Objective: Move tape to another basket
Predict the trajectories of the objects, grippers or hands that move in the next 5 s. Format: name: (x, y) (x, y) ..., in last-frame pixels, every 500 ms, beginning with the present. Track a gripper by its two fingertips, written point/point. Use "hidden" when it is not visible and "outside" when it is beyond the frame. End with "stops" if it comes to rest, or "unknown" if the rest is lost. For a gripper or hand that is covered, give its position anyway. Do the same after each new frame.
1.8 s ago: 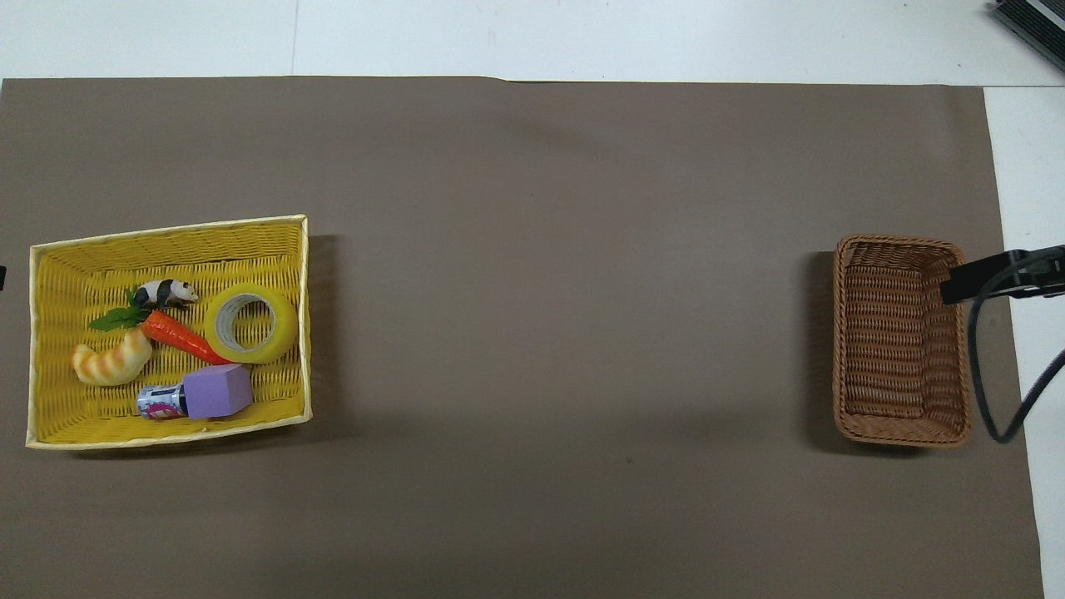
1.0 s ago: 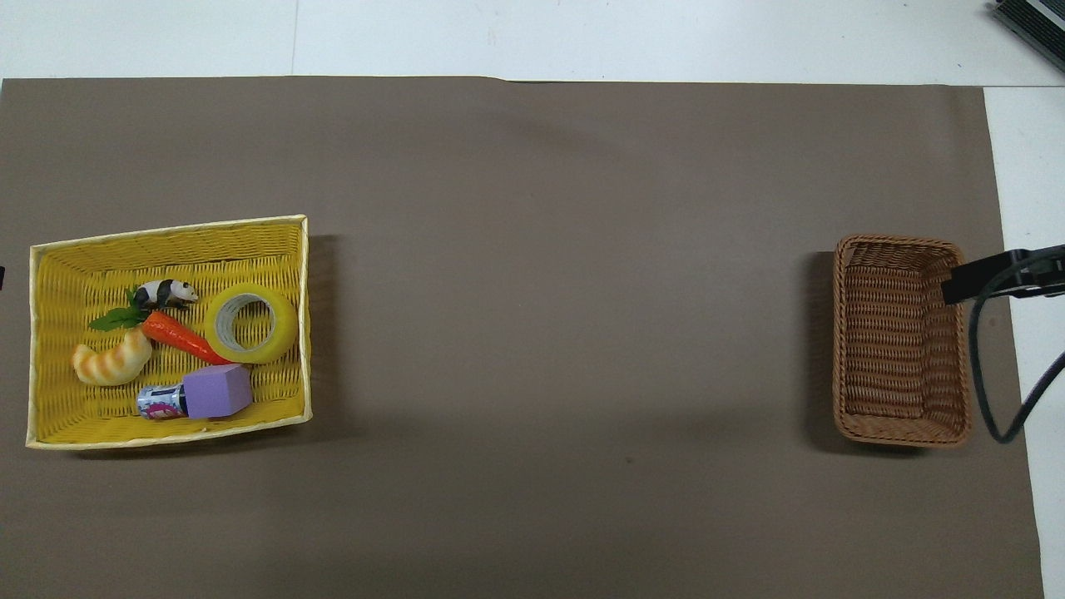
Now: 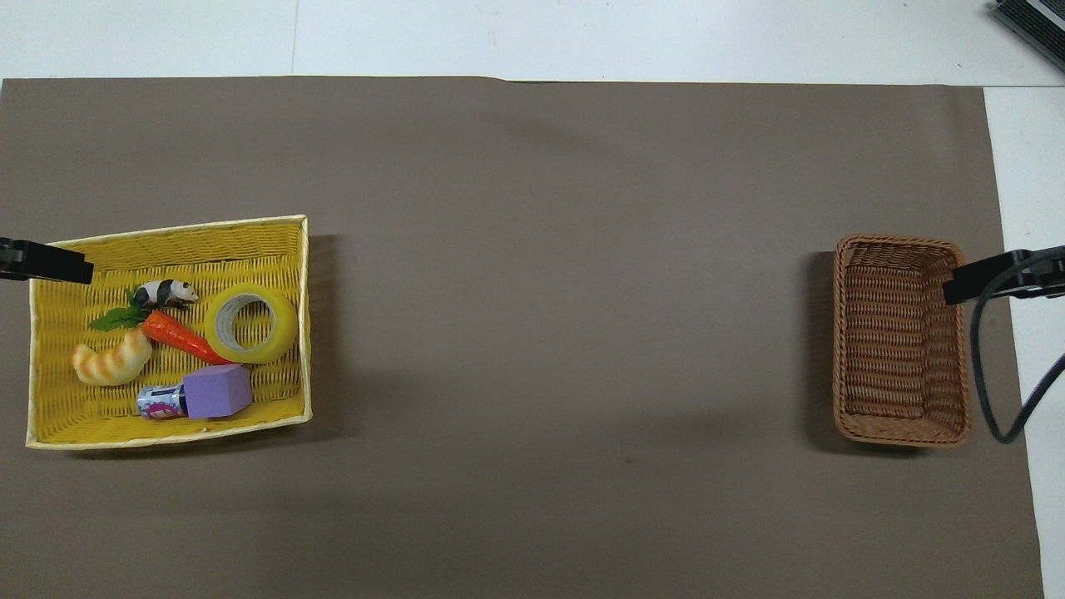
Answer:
yellow tape roll: (251, 323) (251, 323) (251, 323) (251, 323) (253, 324) (240, 301) (335, 302) (447, 315) (511, 334) (540, 350) (543, 354)
robot's left gripper: (79, 271)/outside (159, 288)/(84, 280) (225, 304)/(160, 294) (248, 313)/(188, 303) (236, 319)/(214, 314) (216, 294)/(201, 290) (297, 290)/(282, 287) (421, 313)/(407, 311) (499, 335)/(485, 335) (513, 350)/(498, 350) (516, 350)/(502, 350)
robot's right gripper: (1049, 289)/(954, 293) (1052, 289)/(958, 293) (1052, 289)/(957, 293) (1048, 293)/(954, 298) (1038, 294)/(945, 299) (1016, 300)/(927, 304) (944, 325)/(866, 327) (786, 355)/(723, 356) (691, 363)/(640, 359) (618, 343)/(576, 324) (591, 342)/(553, 319)

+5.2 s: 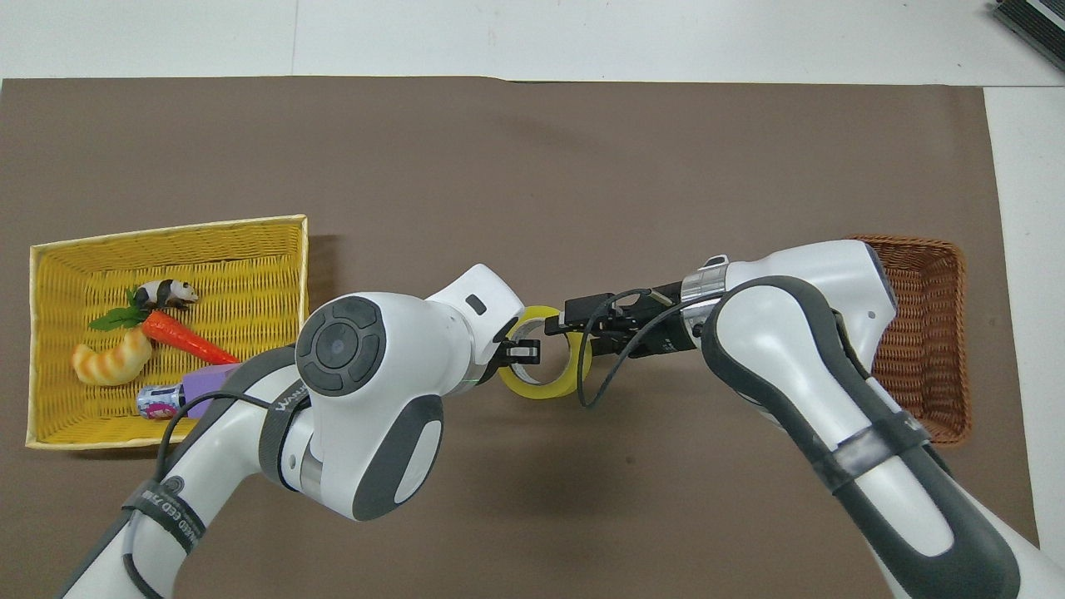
yellow tape roll: (544, 353) (541, 354) (539, 354) (550, 339) (570, 336) (653, 326) (792, 322) (911, 336) (936, 342) stops
robot's left gripper: (516, 350)/(502, 350) (515, 352)/(501, 353) (516, 350)/(499, 351) (525, 317)/(460, 321) (404, 288)/(335, 291) (234, 234)/(159, 231) (72, 225)/outside (46, 235)/outside stops
robot's right gripper: (588, 348)/(548, 326) (577, 349)/(549, 336) (577, 350)/(549, 338) (575, 357)/(552, 347) (598, 353)/(576, 343) (686, 341)/(662, 334) (827, 338)/(800, 332) (952, 350)/(919, 350) (967, 357)/(929, 360) (989, 343)/(921, 349) (963, 283)/(888, 292)

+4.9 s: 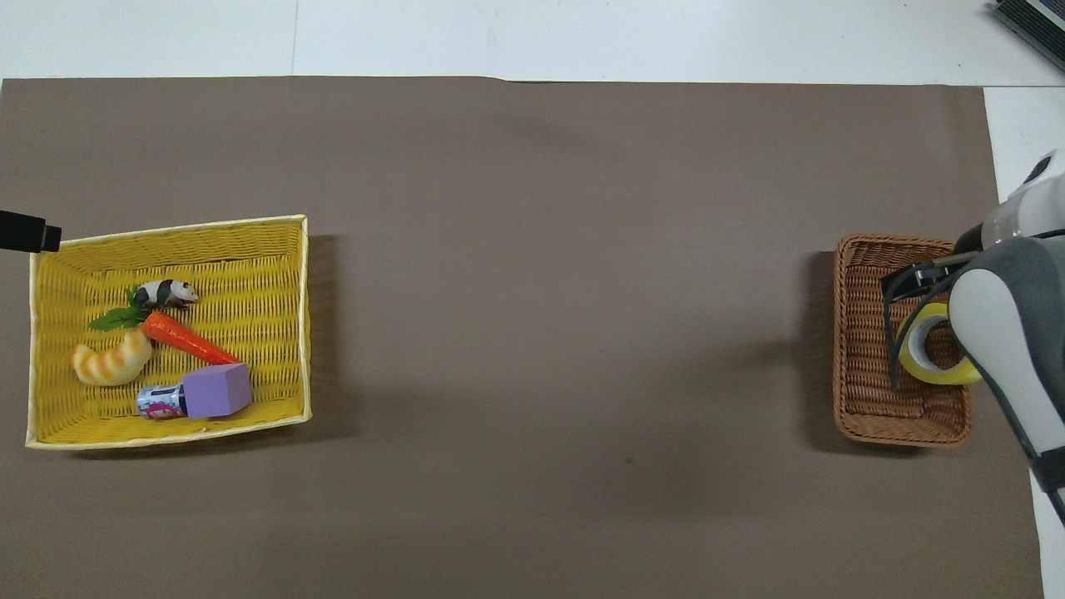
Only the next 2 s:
robot's right gripper: (964, 288)/(891, 297) (968, 291)/(884, 293) (1004, 291)/(913, 291) (1009, 290)/(918, 289) (1013, 290)/(922, 289)

